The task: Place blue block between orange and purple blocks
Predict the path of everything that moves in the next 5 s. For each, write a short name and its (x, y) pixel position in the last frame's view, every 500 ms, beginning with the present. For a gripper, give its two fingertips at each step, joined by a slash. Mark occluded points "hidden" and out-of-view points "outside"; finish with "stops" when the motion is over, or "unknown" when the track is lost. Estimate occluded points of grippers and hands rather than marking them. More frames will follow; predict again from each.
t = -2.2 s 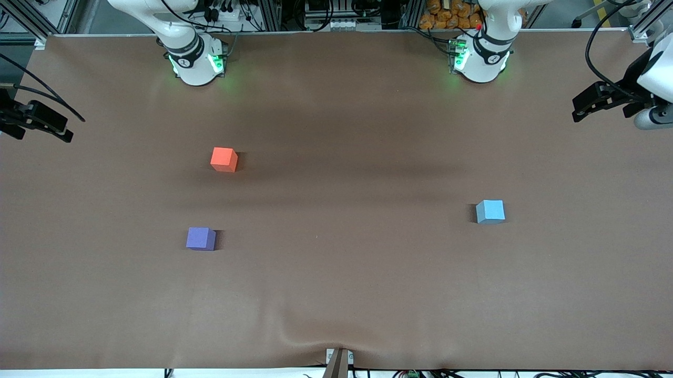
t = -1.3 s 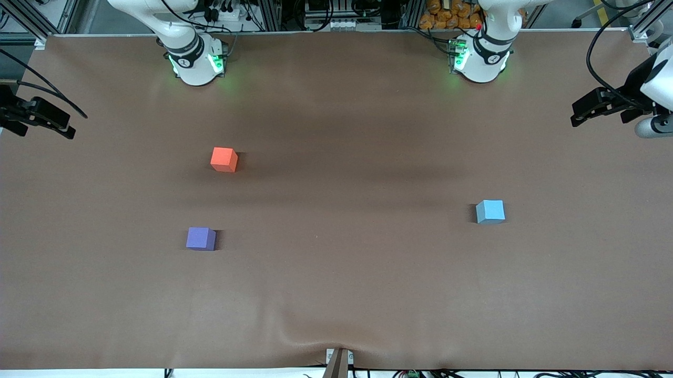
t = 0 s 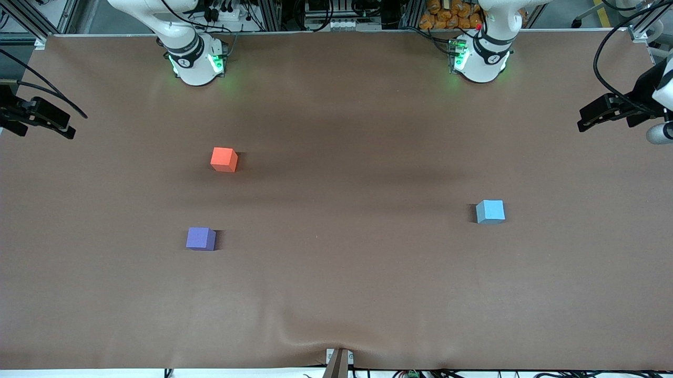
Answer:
light blue block: (490, 211) (490, 211) (490, 211) (490, 211) (490, 211) (490, 211) (490, 211) (489, 212) (476, 209) (422, 191) hidden
robot's left gripper: (581, 128)/(626, 123) (578, 132)/(622, 127) (550, 167)/(588, 163) (509, 195)/(541, 193) (494, 208)/(522, 206) (481, 215)/(508, 214) (479, 215)/(506, 214) (484, 215)/(499, 214) (474, 213)/(489, 213) (423, 194)/(440, 196) (333, 170)/(349, 169)

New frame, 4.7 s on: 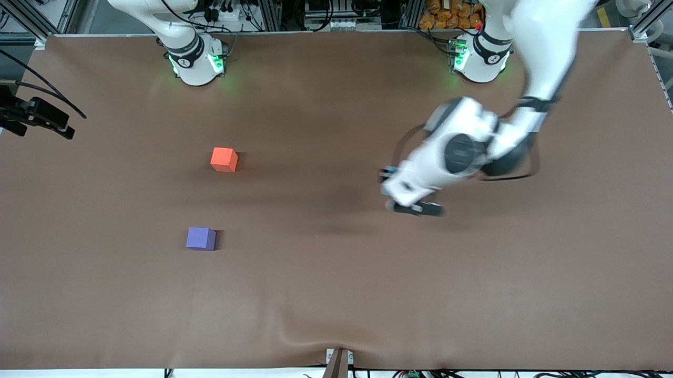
light blue block: (394, 182) hidden hidden hidden hidden hidden (311, 181) (311, 181) hidden hidden hidden
robot's left gripper: (390, 183)/(407, 185) (317, 169)/(333, 168) (300, 176)/(316, 176) (294, 179)/(321, 178) (344, 179)/(377, 174) (442, 178)/(483, 171) (555, 154)/(600, 146) (568, 121)/(611, 112) stops
robot's right gripper: (26, 132)/(71, 135) (26, 132)/(70, 135) (26, 132)/(70, 135) (26, 132)/(71, 135) (29, 132)/(73, 135) (69, 145)/(112, 144) (159, 175)/(198, 167) (262, 186)/(293, 182) (286, 190)/(314, 185) (297, 182)/(324, 176) (303, 182)/(321, 178)

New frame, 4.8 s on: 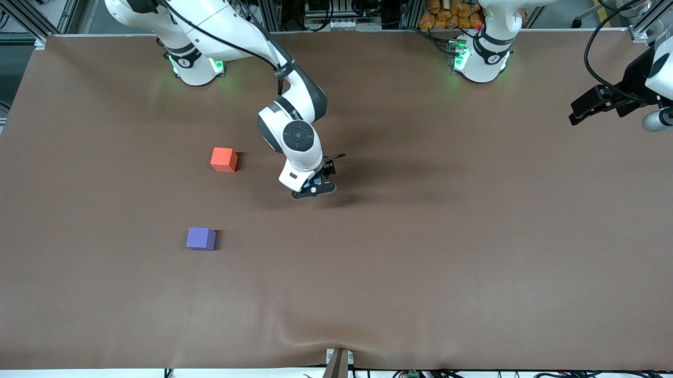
light blue block: hidden hidden (221, 190) (201, 195) (203, 197) (208, 197) stops
robot's left gripper: (573, 122)/(616, 113) (572, 122)/(615, 114) (576, 122)/(619, 113) (580, 123)/(623, 114) (580, 129)/(622, 120) (567, 125)/(611, 119) (561, 117)/(606, 111) (563, 109)/(607, 102) stops
robot's right gripper: (300, 182)/(325, 176) (286, 185)/(303, 182) (208, 188)/(225, 190) (190, 194)/(206, 196) (192, 197)/(208, 198) (199, 196)/(214, 197) (201, 196)/(216, 197) (202, 196)/(217, 197) (193, 192)/(220, 194) (118, 192)/(151, 197) (50, 162)/(89, 167)

